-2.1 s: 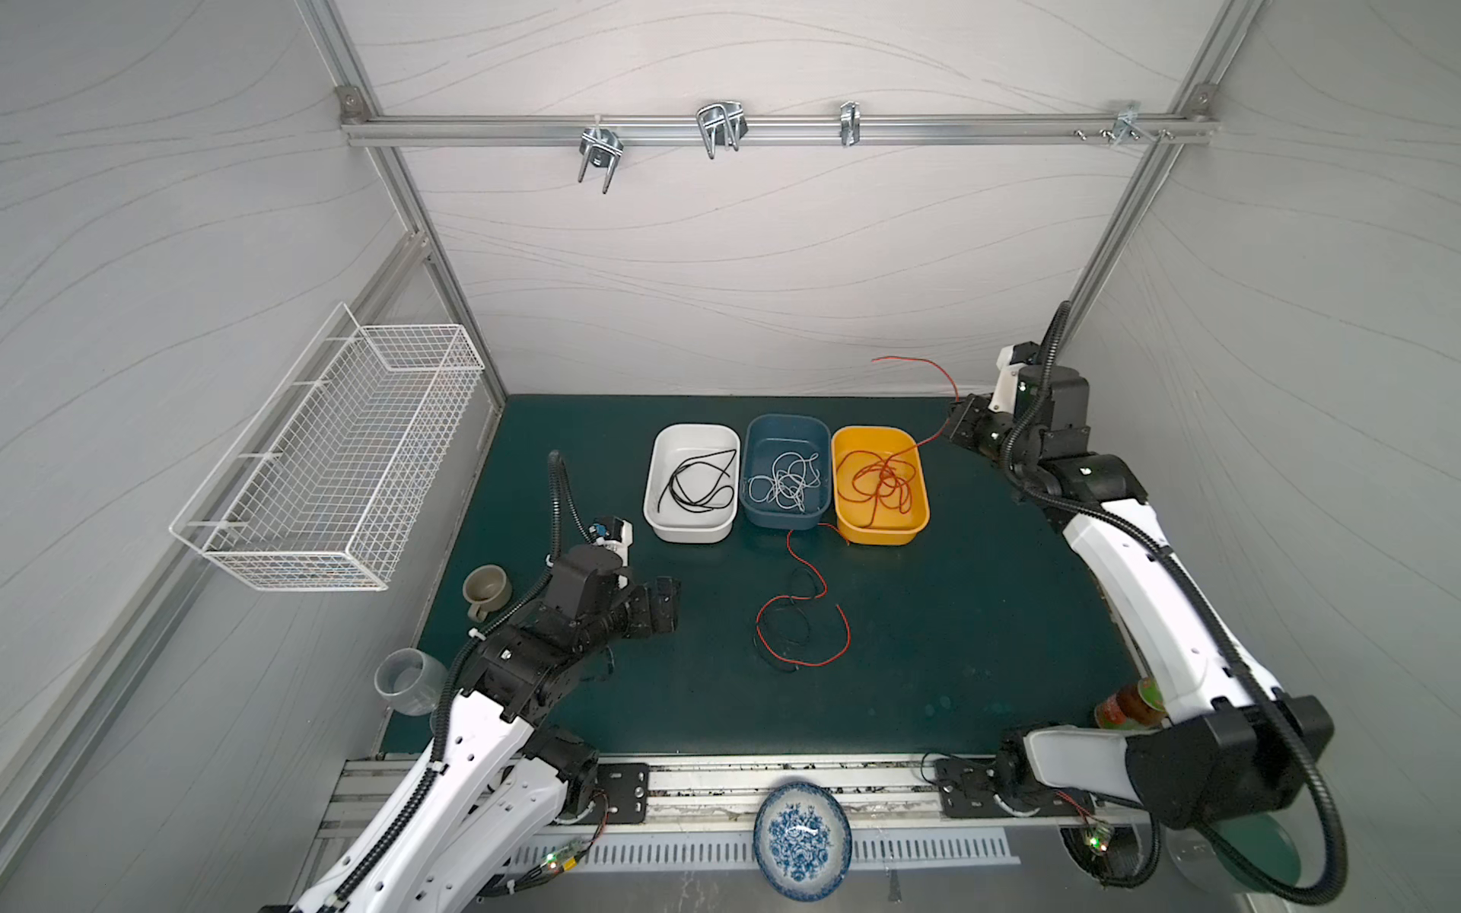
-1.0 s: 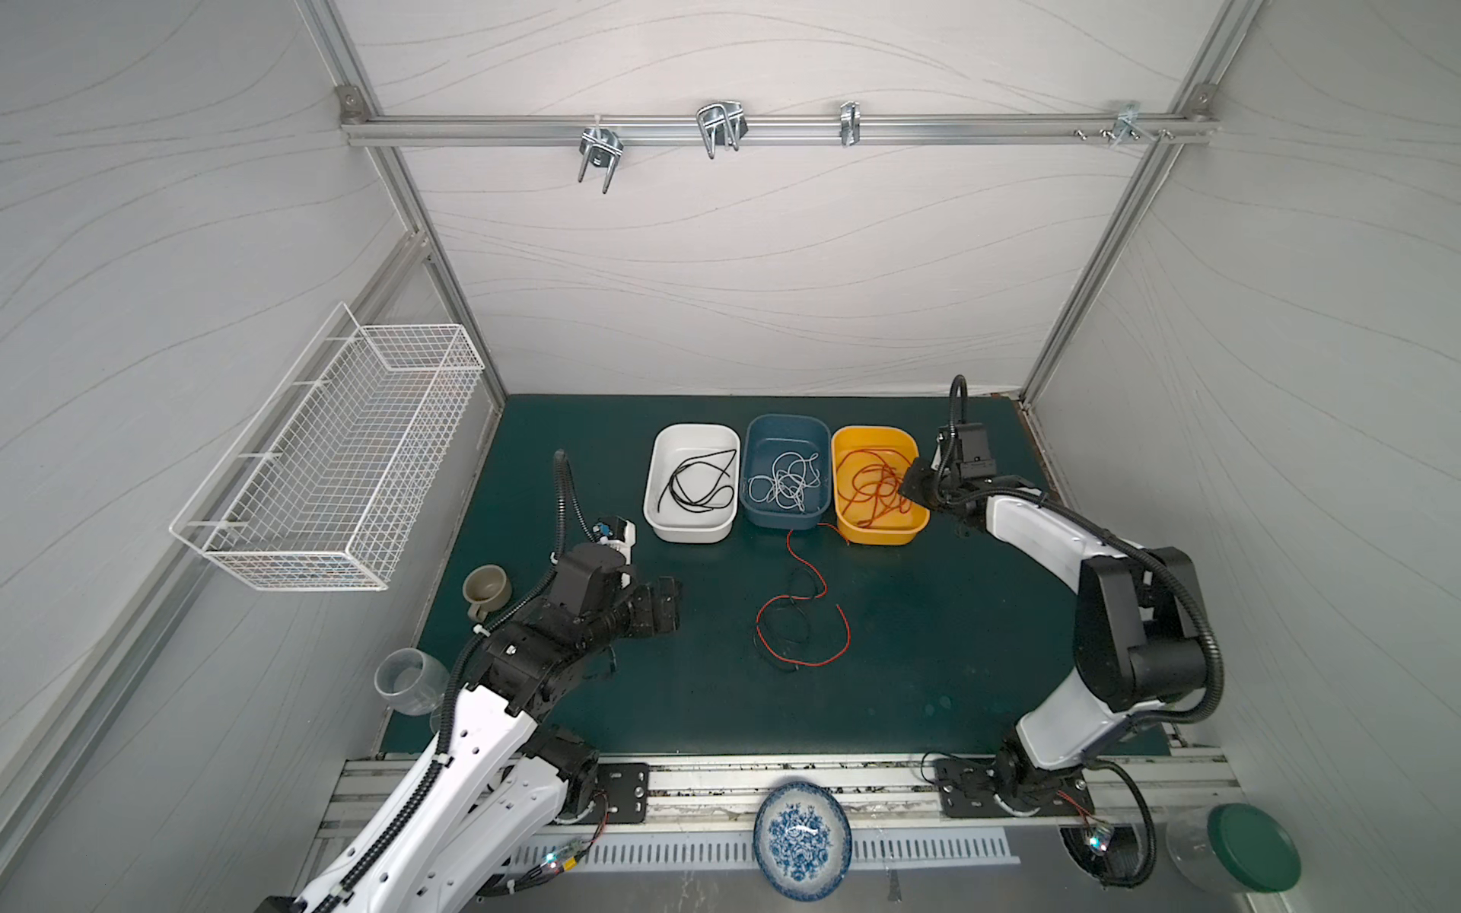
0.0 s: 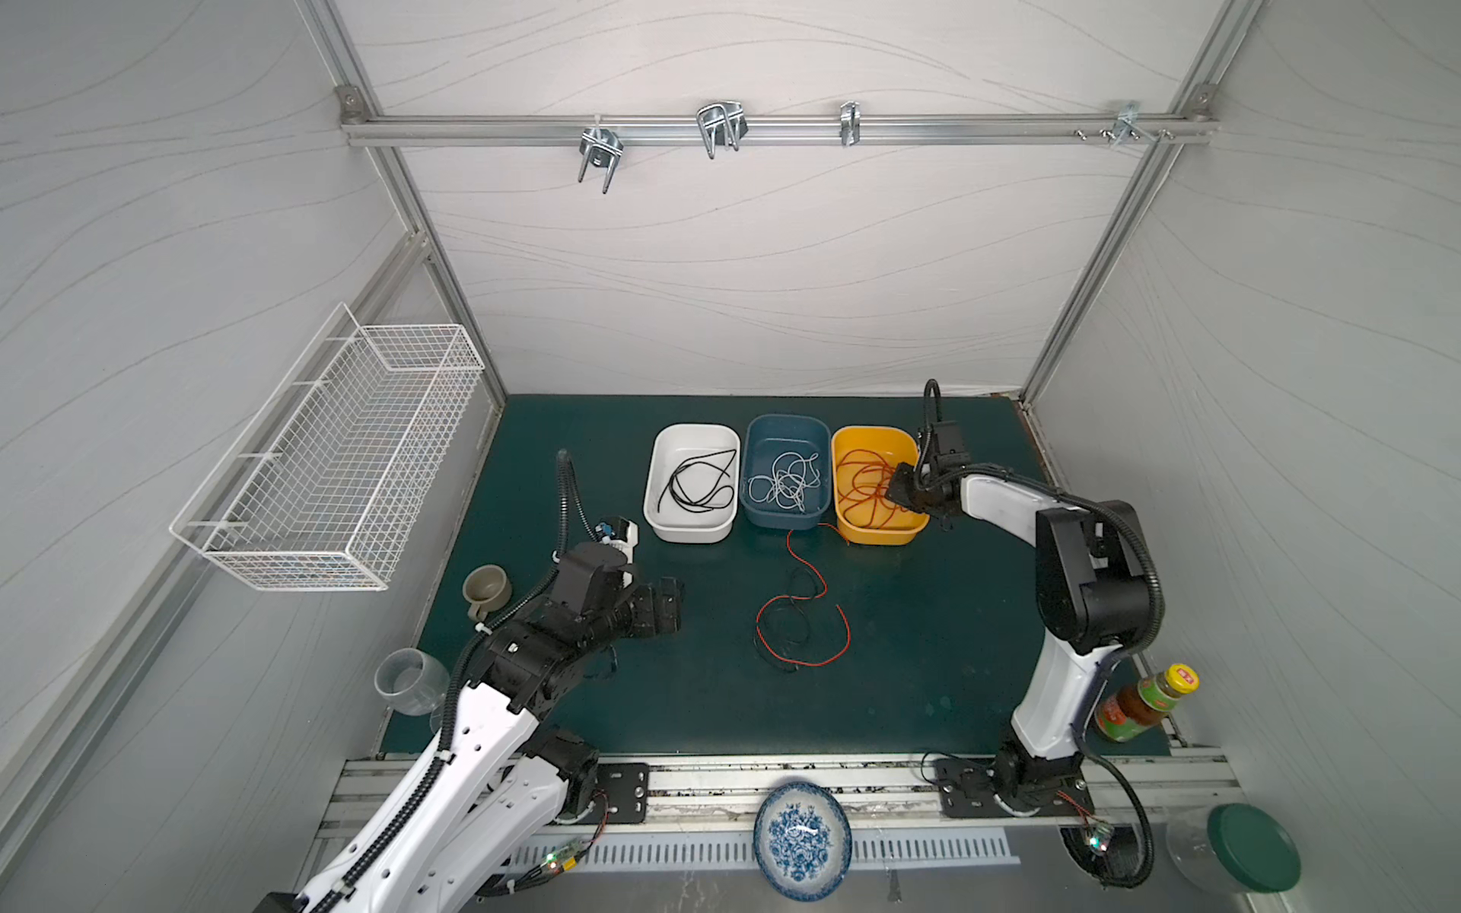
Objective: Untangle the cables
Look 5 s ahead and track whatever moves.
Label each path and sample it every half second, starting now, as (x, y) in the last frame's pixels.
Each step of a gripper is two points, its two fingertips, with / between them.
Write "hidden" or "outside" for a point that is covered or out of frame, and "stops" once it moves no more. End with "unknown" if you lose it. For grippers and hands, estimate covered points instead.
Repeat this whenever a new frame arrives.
left gripper: (680, 584)/(678, 630) (681, 584)/(679, 631) (683, 584)/(680, 632) (683, 584)/(680, 632) (683, 584)/(680, 632) (684, 585)/(680, 634) (692, 593)/(682, 646) (697, 599)/(683, 654) stops
right gripper: (886, 491)/(888, 498) (898, 470)/(893, 496) (876, 502)/(873, 530) (811, 585)/(814, 615) (788, 592)/(790, 621) (790, 595)/(792, 622) (790, 588)/(794, 613) (788, 586)/(793, 606) (785, 590)/(789, 603) (781, 593)/(785, 600) (785, 564)/(789, 572)

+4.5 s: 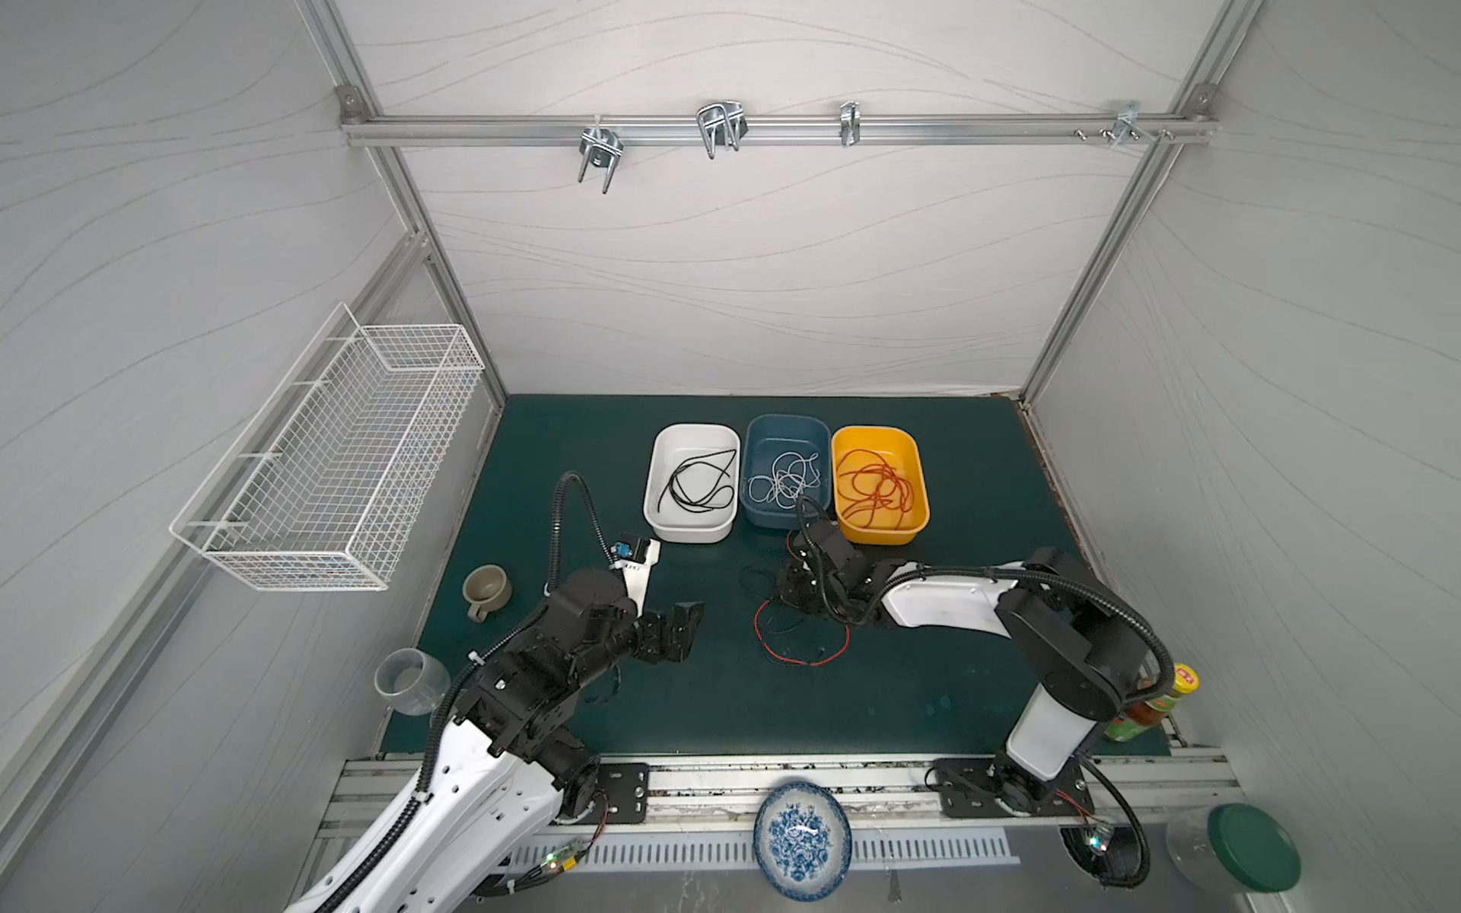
black cable: (790, 605) (794, 589) (799, 573) (819, 568) (838, 563) (829, 554) (764, 515) (694, 469) (691, 474) stops
left gripper: (703, 605)/(685, 660) (700, 603)/(683, 659) (696, 600)/(680, 657) (695, 600)/(680, 656) (694, 600)/(680, 655) (689, 595)/(676, 652) (682, 590)/(669, 651) stops
right gripper: (781, 593)/(785, 600) (785, 564)/(789, 572) (790, 534)/(792, 543) (823, 546)/(826, 555) (856, 557)/(861, 566) (837, 548)/(842, 557) (770, 500)/(774, 509) (704, 444)/(707, 453) (691, 444)/(694, 453) (690, 468)/(693, 478) (694, 470)/(697, 483)

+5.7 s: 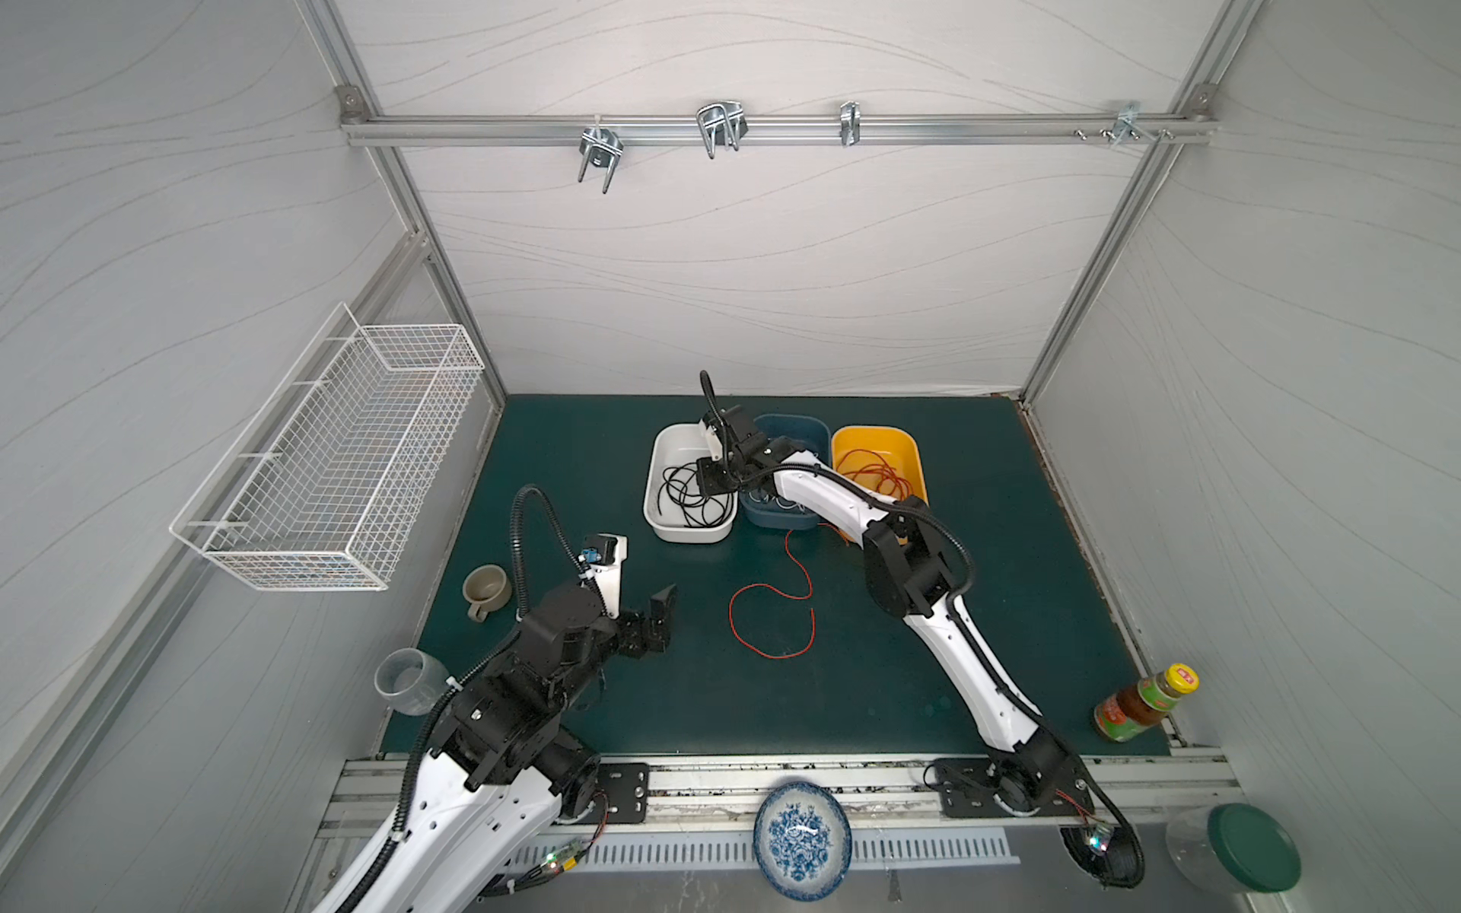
red cable: (778, 605) (778, 605) (778, 605) (778, 605) (778, 605) (778, 605) (778, 605) (777, 606) (771, 616) (761, 633) (762, 630)
left gripper: (673, 587)/(664, 648) (673, 585)/(663, 648) (680, 590)/(666, 652) (692, 598)/(673, 659) (703, 606)/(679, 665) stops
right gripper: (699, 472)/(703, 491) (692, 447)/(694, 473) (717, 466)/(723, 496) (749, 517)/(758, 548) (772, 571)/(781, 601) (781, 589)/(790, 616) (790, 582)/(797, 600) (793, 588)/(798, 599) (787, 599)/(792, 605) stops

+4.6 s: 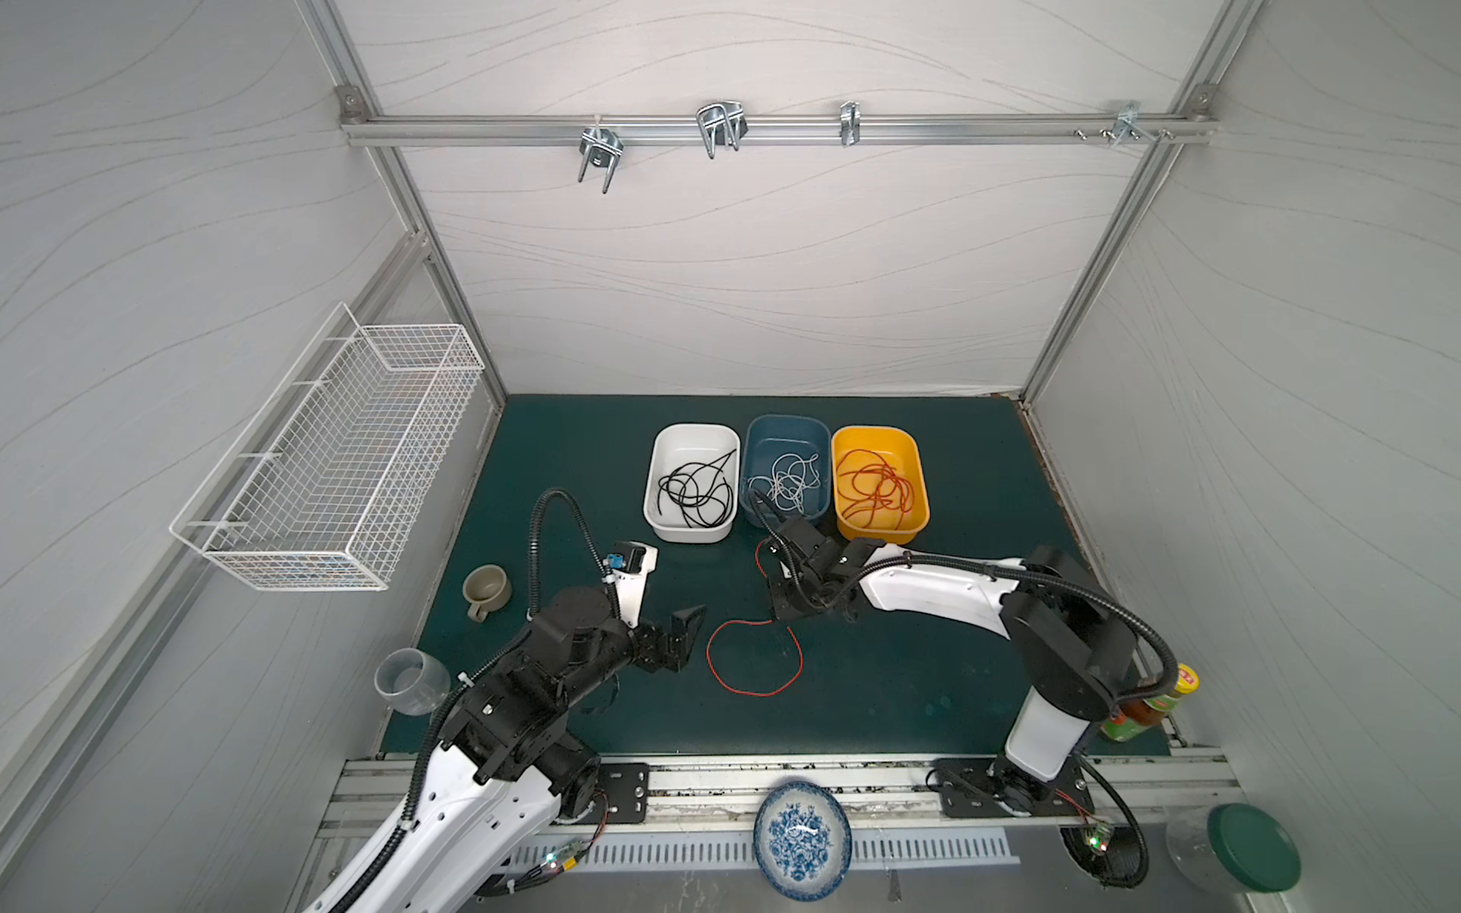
red cable: (760, 635) (763, 629) (772, 616) (804, 568) (845, 516) (943, 434) (943, 422) (925, 438) (902, 461) (886, 478) (882, 485)
right gripper: (772, 614)/(776, 619) (783, 607)/(787, 613) (799, 598)/(804, 605) (845, 566)/(847, 575) (881, 500)/(883, 509) (927, 466)/(929, 475) (931, 437)/(933, 446) (913, 444)/(915, 453) (890, 460)/(893, 468) (874, 475)/(877, 482) (868, 488)/(872, 494)

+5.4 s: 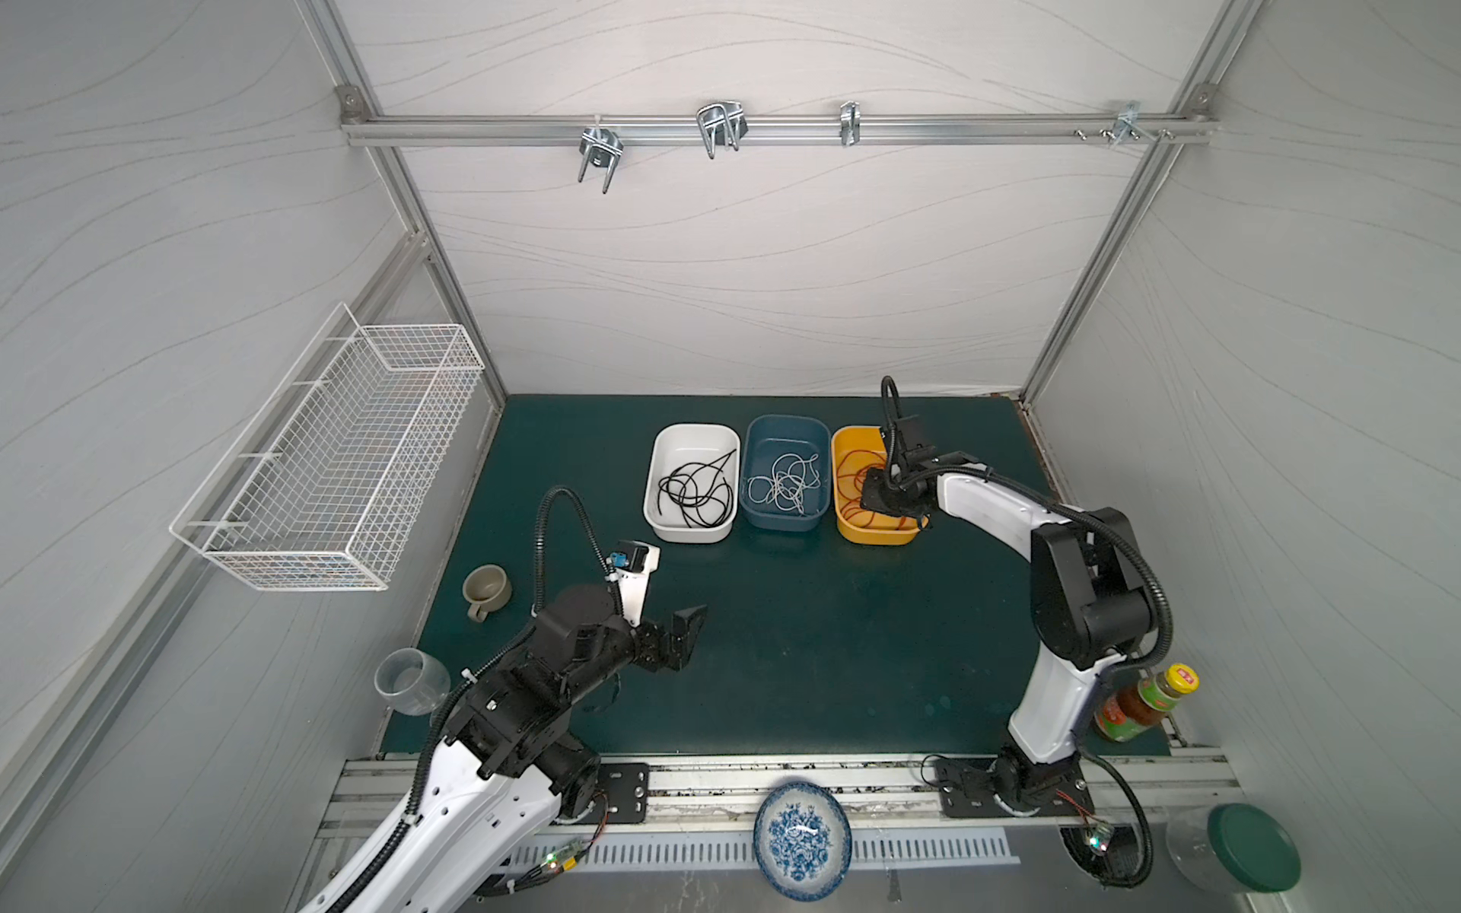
left gripper: (708, 607)/(683, 666) (708, 607)/(683, 666) (708, 607)/(683, 666) (708, 607)/(683, 666) (708, 607)/(683, 666) (708, 607)/(683, 666) (708, 607)/(683, 666) (705, 605)/(683, 662) (683, 584)/(674, 638) (653, 554)/(655, 599) (640, 541)/(644, 581)
right gripper: (863, 498)/(868, 504) (862, 495)/(866, 502) (861, 493)/(865, 500) (870, 461)/(869, 479) (870, 475)/(870, 492) (868, 496)/(870, 510) (870, 489)/(870, 505) (885, 444)/(880, 469) (914, 455)/(918, 489) (947, 498)/(947, 537) (948, 502)/(945, 537)

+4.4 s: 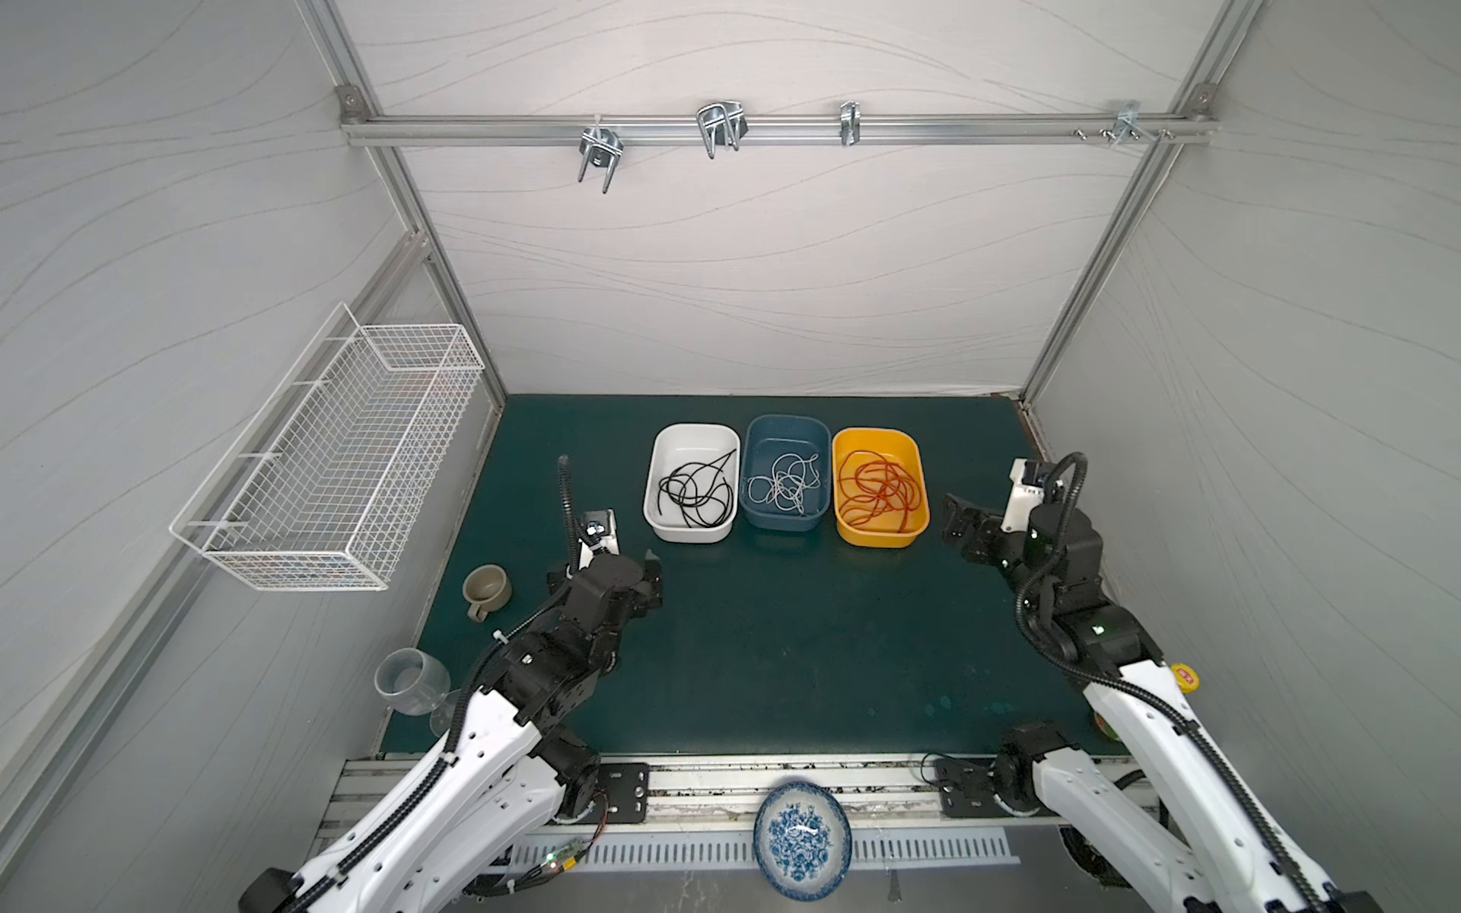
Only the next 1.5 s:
left gripper: (655, 557)/(657, 603) (643, 544)/(646, 585) (631, 531)/(635, 567) (621, 520)/(625, 552)

